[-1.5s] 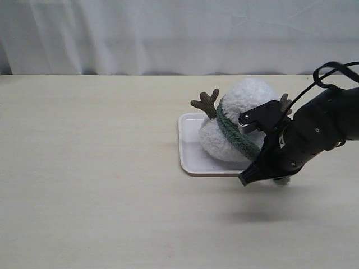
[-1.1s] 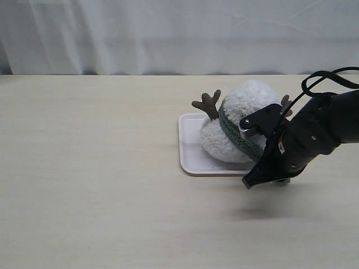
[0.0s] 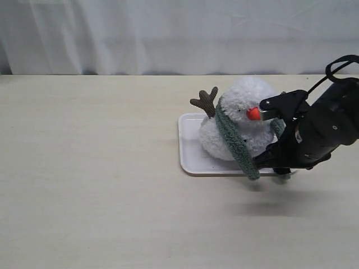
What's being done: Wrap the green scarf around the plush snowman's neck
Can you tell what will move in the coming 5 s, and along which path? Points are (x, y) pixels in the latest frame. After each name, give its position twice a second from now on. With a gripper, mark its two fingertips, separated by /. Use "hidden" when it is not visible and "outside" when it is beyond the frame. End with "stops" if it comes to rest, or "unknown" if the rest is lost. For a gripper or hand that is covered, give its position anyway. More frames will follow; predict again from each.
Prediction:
green scarf: (251, 138) (250, 137) (249, 136) (242, 141) (241, 142) (247, 140) stops
robot's right gripper: (271, 166)/(297, 158) (266, 167)/(283, 163) (274, 162)/(276, 162) (253, 162)/(255, 162) (244, 174)/(258, 173) (267, 149)/(286, 147) outside outside stops

